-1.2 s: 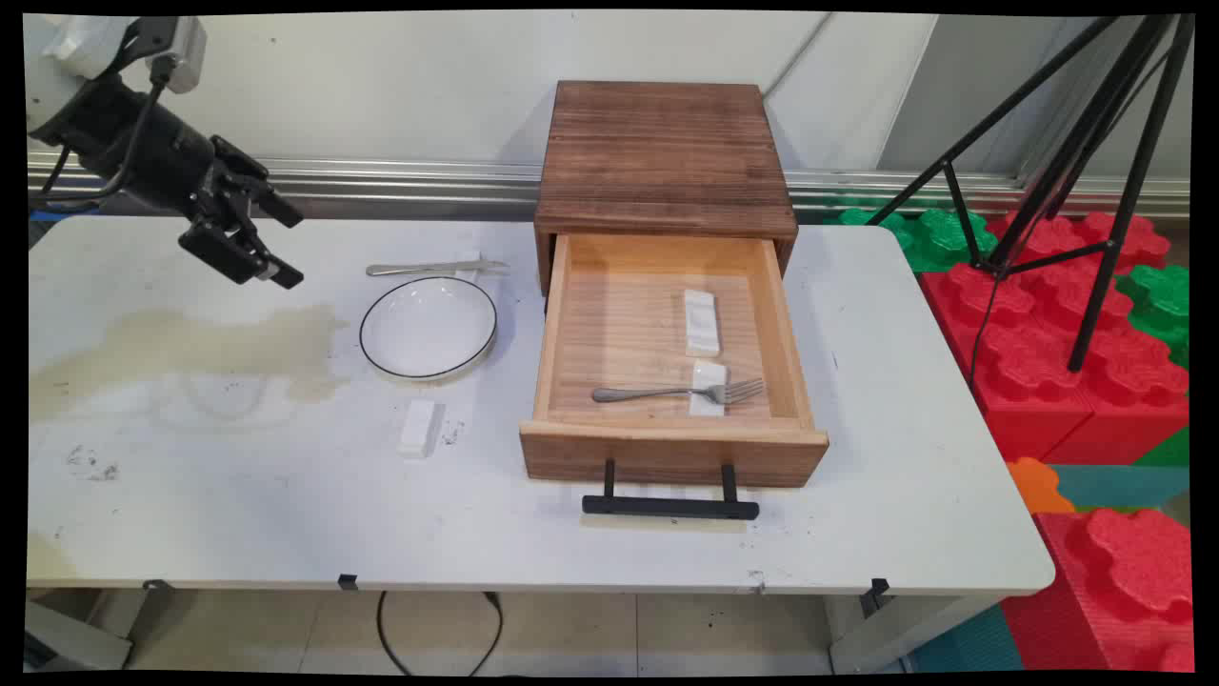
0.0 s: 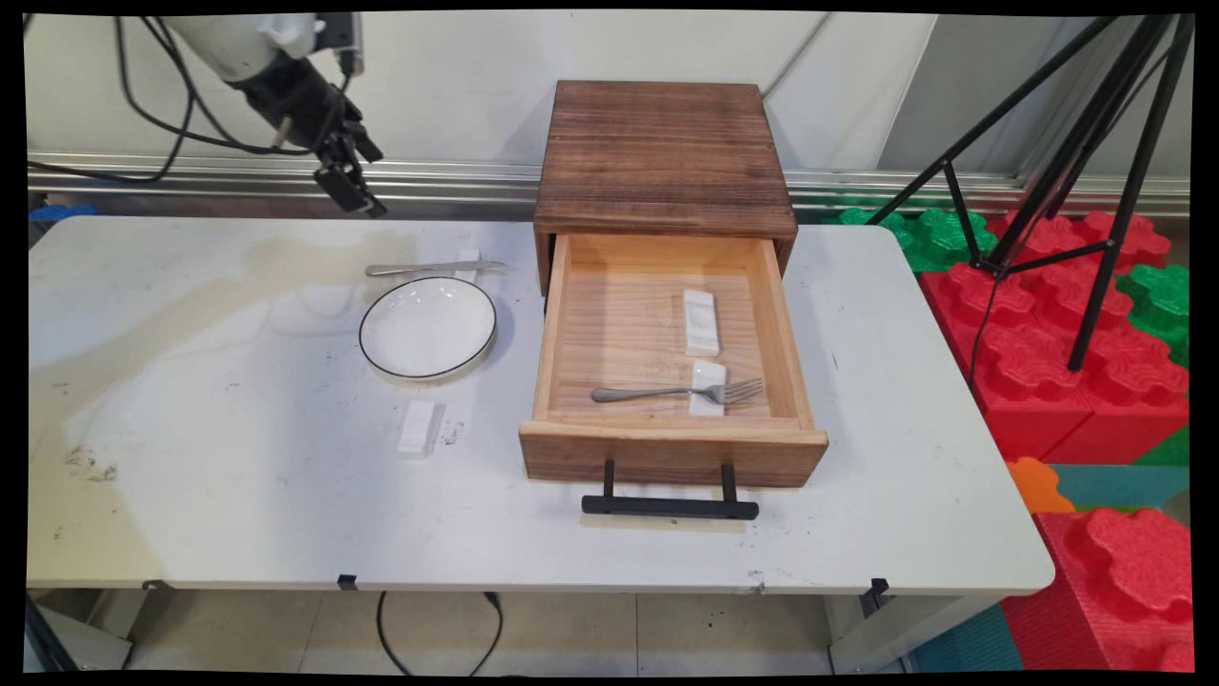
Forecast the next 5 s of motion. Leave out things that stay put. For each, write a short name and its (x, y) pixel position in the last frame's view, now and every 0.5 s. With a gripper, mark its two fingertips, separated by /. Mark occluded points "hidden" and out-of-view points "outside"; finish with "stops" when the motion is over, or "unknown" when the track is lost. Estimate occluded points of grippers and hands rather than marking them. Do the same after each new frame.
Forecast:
silver table knife: (436, 267) (436, 267) (436, 267) (436, 267) (436, 267) (438, 262) (436, 247) (423, 218) (411, 175) (428, 140) (477, 129)
black robot gripper: (381, 211)/(377, 158) (404, 229)/(406, 177) (415, 252)/(422, 204) (425, 270)/(434, 225) (433, 276)/(442, 239) (438, 271)/(443, 250) (437, 255)/(439, 245) (427, 226)/(429, 216) (415, 184)/(419, 174) (432, 152)/(436, 140) (479, 143)/(483, 129)

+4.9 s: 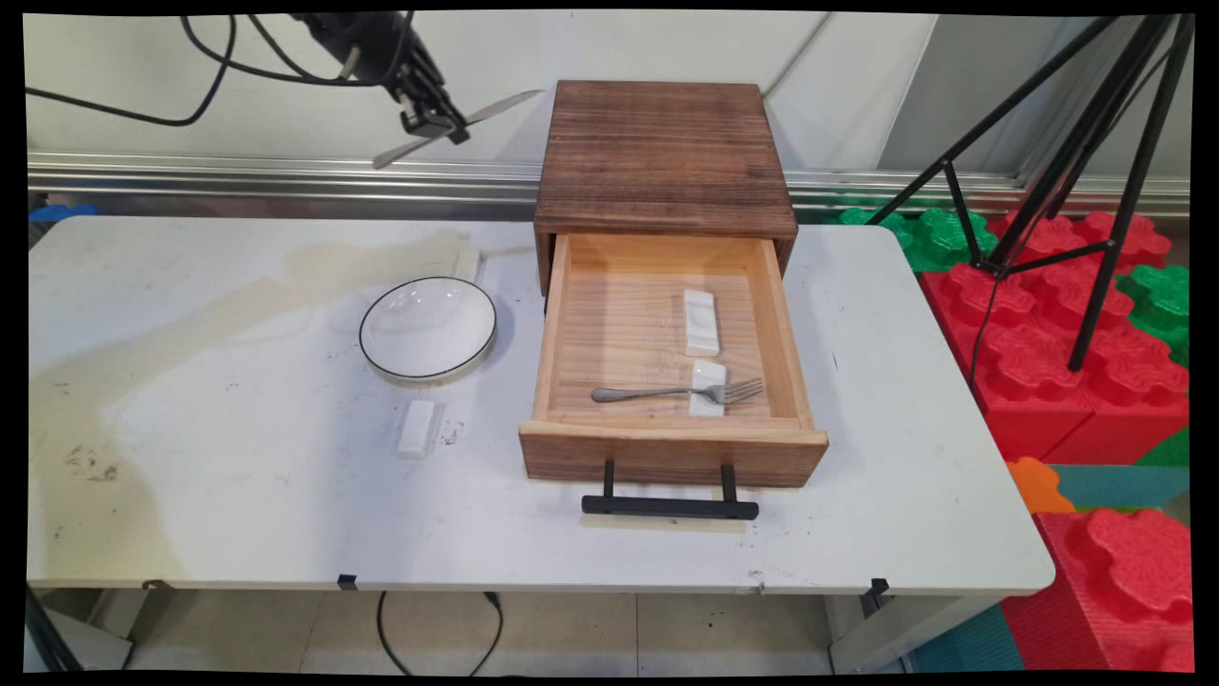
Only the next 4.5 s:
silver table knife: (457, 126) (531, 139) (611, 168) (673, 198) (700, 226) (697, 252) (687, 270) (676, 287) (668, 307) (665, 318)
black robot gripper: (461, 139)/(465, 126) (529, 154)/(535, 139) (608, 183)/(612, 168) (669, 212)/(673, 196) (697, 239)/(699, 226) (693, 263)/(695, 252) (684, 281)/(686, 270) (673, 299)/(675, 287) (667, 313)/(669, 303) (665, 320)/(667, 311)

